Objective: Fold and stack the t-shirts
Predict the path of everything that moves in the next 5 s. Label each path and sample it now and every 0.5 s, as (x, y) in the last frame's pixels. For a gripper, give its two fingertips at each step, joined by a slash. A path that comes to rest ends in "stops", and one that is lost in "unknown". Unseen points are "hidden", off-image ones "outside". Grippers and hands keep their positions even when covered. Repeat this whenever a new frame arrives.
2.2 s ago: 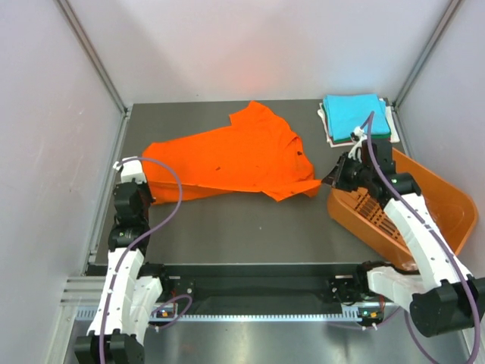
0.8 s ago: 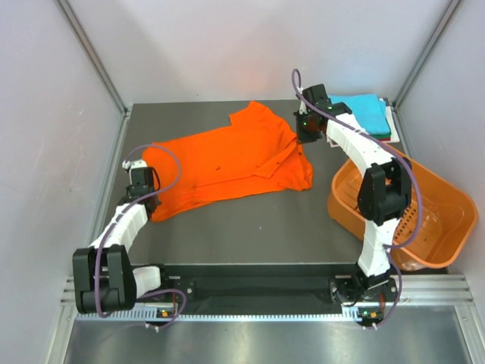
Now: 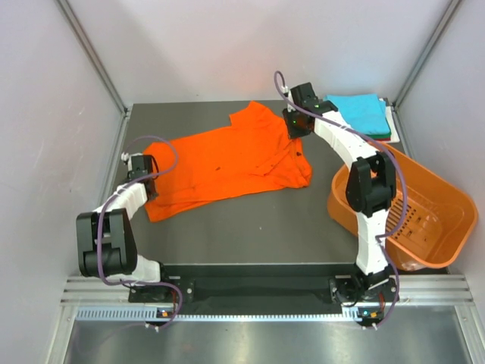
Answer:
robot's left gripper: (142, 200)/(144, 199) (149, 195)/(157, 191) (153, 207)/(160, 201) (145, 197)/(152, 192) (140, 190)/(148, 185) (151, 206)/(155, 201) (155, 209)/(157, 205) (141, 206)/(141, 206) (139, 205)/(142, 201) (155, 212)/(156, 204) (155, 217)/(156, 209)
robot's right gripper: (290, 138)/(294, 137) (281, 156)/(287, 155) (288, 168)/(295, 165) (291, 177)/(299, 173) (292, 176)/(300, 172) (295, 175)/(303, 172) (296, 180)/(302, 177) (302, 192)/(302, 192) (299, 198)/(299, 198) stops

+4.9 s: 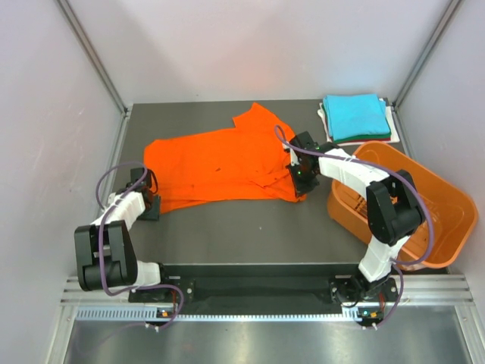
orange t-shirt: (227, 164) (226, 165) (225, 172) (223, 177) stops
robot's left gripper: (156, 217)/(157, 209) (151, 210)/(151, 210) (137, 209)/(137, 209) (134, 221)/(136, 217) (130, 200)/(136, 191) (138, 200)/(145, 192) (136, 203)/(142, 194) (134, 204)/(140, 196) (133, 199)/(138, 191) (135, 202)/(137, 195) (137, 208)/(139, 201)
robot's right gripper: (298, 195)/(298, 195) (299, 195)/(299, 195) (305, 210)/(305, 210) (304, 214)/(309, 213) (293, 171)/(300, 173) (291, 179)/(297, 182) (288, 181)/(294, 185) (290, 184)/(293, 186) (292, 184)/(292, 184) (288, 182)/(288, 182) (288, 181)/(288, 181)

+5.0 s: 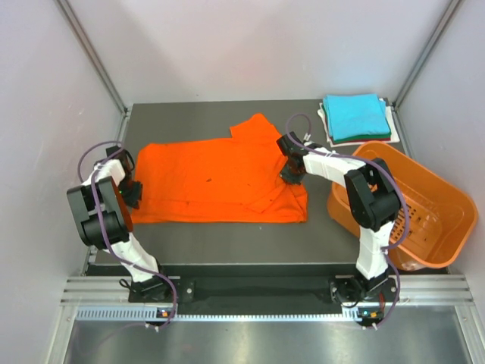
robot's left gripper: (137, 208)/(139, 201) (136, 201)/(138, 195) (138, 202)/(139, 201) (137, 201)/(137, 201) (137, 197)/(137, 197) (136, 194)/(136, 194) (135, 194)/(135, 194) (133, 193)/(133, 193) (136, 192)/(137, 189) (129, 190)/(132, 183) (146, 220)/(150, 213)
robot's right gripper: (288, 181)/(288, 181) (288, 181)/(288, 181) (289, 181)/(289, 181) (292, 178)/(292, 178) (292, 173)/(292, 173) (290, 165)/(290, 165) (291, 156)/(291, 156) (296, 155)/(296, 155) (292, 153)/(292, 153) (288, 149)/(294, 151) (296, 185)/(301, 187)

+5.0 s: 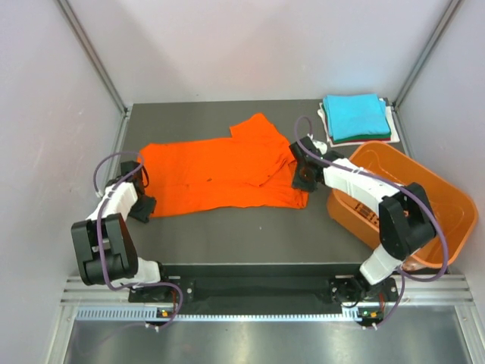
robot's left gripper: (147, 221)/(151, 214) (143, 221)/(147, 213) (139, 217)/(139, 217) (135, 216)/(135, 216) (132, 214)/(132, 214) (132, 215)/(132, 215) (128, 214)/(128, 214) (123, 220)/(131, 209) (135, 195)/(145, 185) (156, 198)/(166, 189) (156, 195)/(166, 186)
robot's right gripper: (296, 187)/(301, 188) (299, 199)/(305, 199) (297, 196)/(302, 196) (297, 204)/(302, 203) (293, 203)/(299, 202) (291, 208)/(296, 207) (298, 208)/(298, 208) (295, 203)/(302, 201) (263, 173)/(272, 177) (253, 185)/(260, 191) (249, 188)/(256, 194)

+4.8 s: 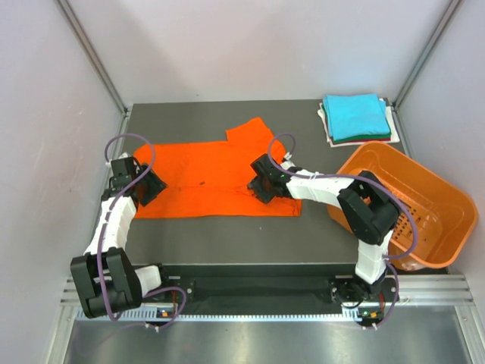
robot's left gripper: (157, 195)/(166, 186) (156, 194)/(165, 185) (154, 194)/(164, 185) (153, 186)/(163, 178) (156, 164)/(165, 157) (161, 151)/(170, 144) (143, 149)/(152, 143) (131, 156)/(142, 149) (137, 150)/(146, 146) (144, 147)/(144, 147) (145, 148)/(149, 146)
robot's right gripper: (250, 188)/(256, 195) (247, 188)/(252, 195) (233, 169)/(239, 173) (237, 140)/(245, 142) (260, 122)/(268, 122) (258, 122)/(266, 125) (257, 119)/(262, 121) (259, 122)/(266, 124) (260, 125)/(268, 126) (266, 129)/(266, 129) (267, 124)/(267, 124)

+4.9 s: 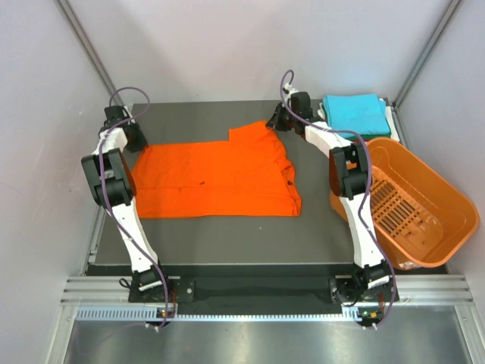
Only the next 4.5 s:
robot's left gripper: (144, 148)/(148, 146) (151, 143)/(155, 141) (136, 146)/(145, 142) (138, 149)/(147, 144) (151, 154)/(159, 150) (151, 155)/(160, 152) (147, 150)/(157, 147) (155, 160)/(164, 157) (155, 158)/(164, 156) (158, 156)/(167, 158)

